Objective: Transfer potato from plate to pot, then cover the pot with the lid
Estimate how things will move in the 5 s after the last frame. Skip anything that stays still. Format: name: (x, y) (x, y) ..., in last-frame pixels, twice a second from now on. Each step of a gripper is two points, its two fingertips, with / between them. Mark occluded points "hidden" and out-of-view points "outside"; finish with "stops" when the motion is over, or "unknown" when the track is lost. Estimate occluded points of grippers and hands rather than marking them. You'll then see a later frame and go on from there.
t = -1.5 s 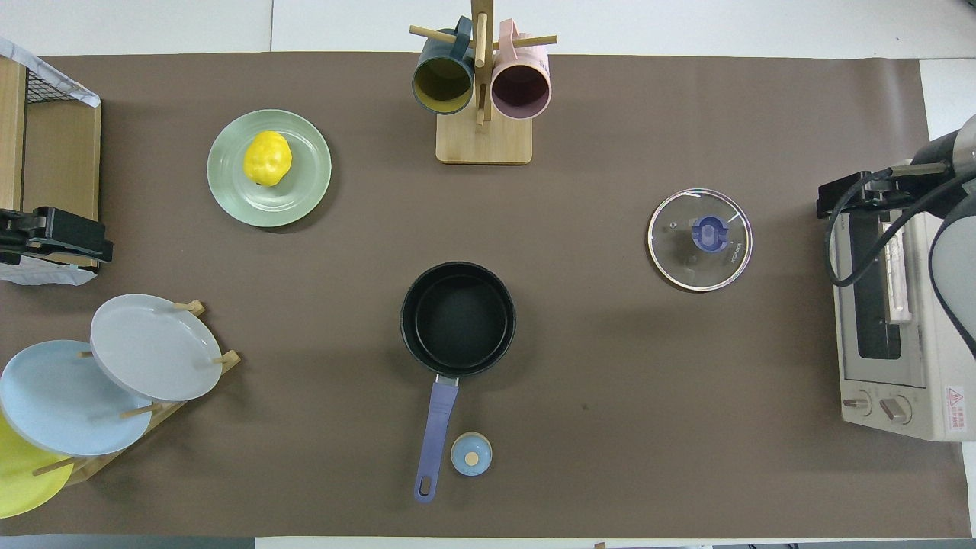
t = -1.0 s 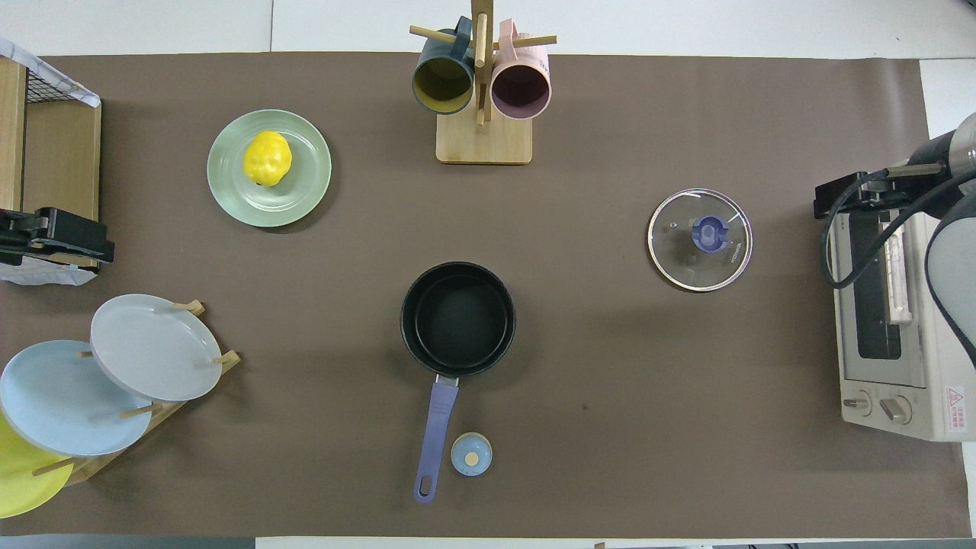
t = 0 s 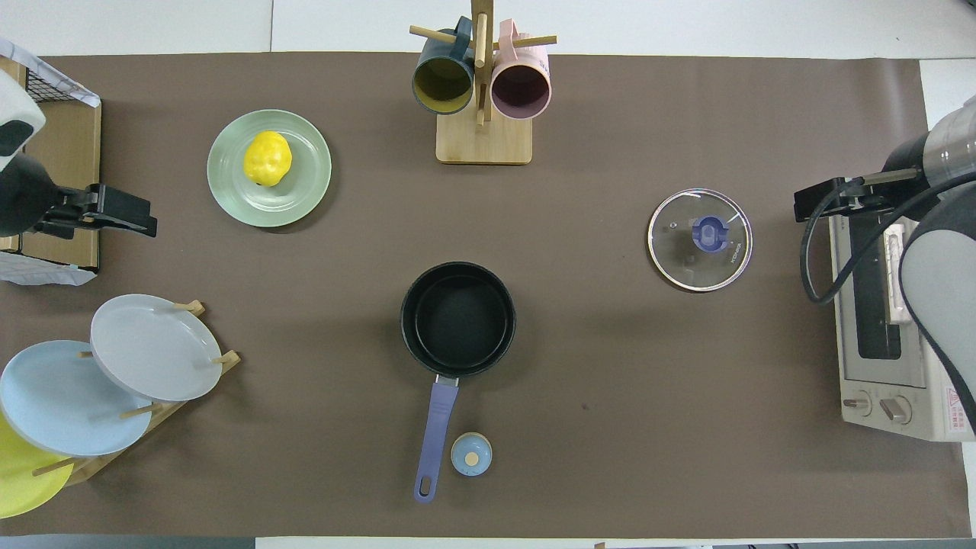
yellow potato: (267, 159) (267, 159) (267, 159) (267, 159) (267, 159) (264, 157) (244, 143) (280, 198) (395, 278) (446, 321) (450, 329)
glass lid with blue knob: (700, 239) (700, 239) (700, 239) (700, 239) (700, 239) (700, 239) (702, 238) (700, 239) (652, 239) (606, 249) (602, 250)
robot's left gripper: (147, 226)/(69, 228) (233, 157)/(172, 157) (273, 148)/(216, 141) (280, 148)/(226, 138) (286, 157)/(234, 147) (278, 156)/(245, 150) (268, 141)/(233, 137) (298, 186)/(255, 189) (416, 269)/(375, 272) (464, 311)/(428, 313) (469, 323)/(436, 323)
robot's right gripper: (879, 204)/(800, 212) (804, 191)/(736, 203) (738, 206)/(685, 223) (732, 221)/(683, 238) (730, 226)/(681, 243) (728, 227)/(682, 243) (718, 231)/(687, 242) (710, 233)/(688, 241) (662, 233)/(637, 240) (617, 244)/(590, 251) (616, 244)/(589, 251)

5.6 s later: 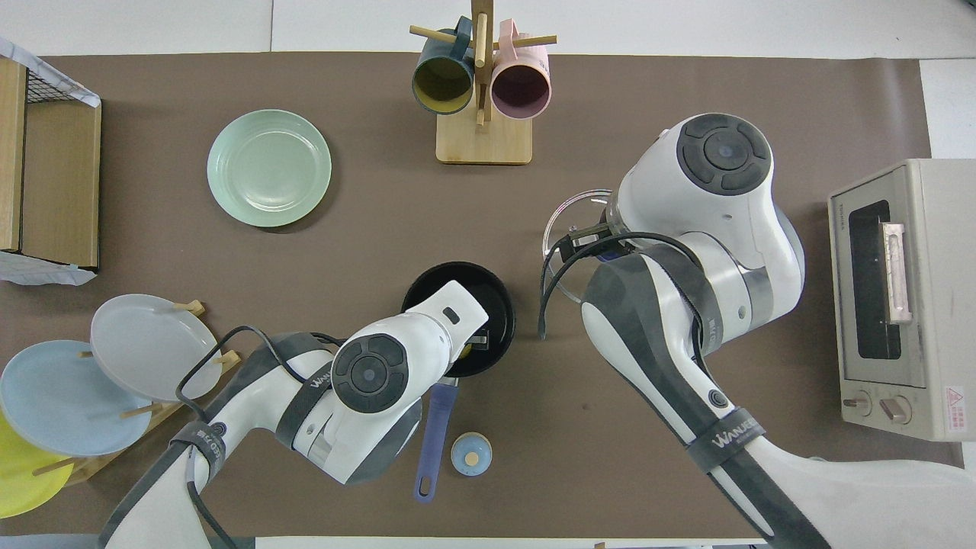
glass lid with blue knob: (602, 250) (599, 251) (561, 256) hidden hidden hidden hidden hidden hidden (458, 317) (458, 317)
robot's left gripper: (472, 326)/(438, 325) (479, 320)/(423, 318) (333, 233)/(262, 235) (136, 222)/(57, 220) (103, 257)/(16, 254) (101, 259)/(13, 256) (111, 256)/(24, 252) stops
robot's right gripper: (616, 244)/(589, 251) (616, 244)/(589, 251) (587, 248)/(559, 253) (482, 309)/(453, 311) (474, 318)/(446, 320) (472, 316)/(445, 319) (470, 314)/(442, 317) (469, 315)/(442, 317) (479, 309)/(430, 314) (509, 273)/(444, 275) (708, 210)/(630, 221)

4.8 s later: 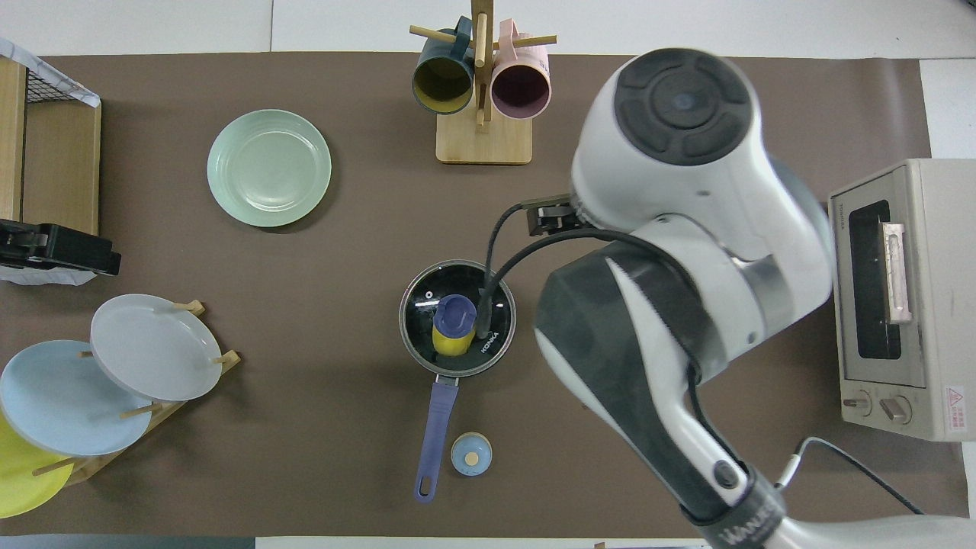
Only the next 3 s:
robot's right gripper: (628, 221)/(554, 229) (837, 207)/(752, 216) (844, 247)/(762, 260) (911, 241)/(830, 252) (924, 234)/(845, 242) (928, 223)/(848, 230) (928, 223)/(848, 230)

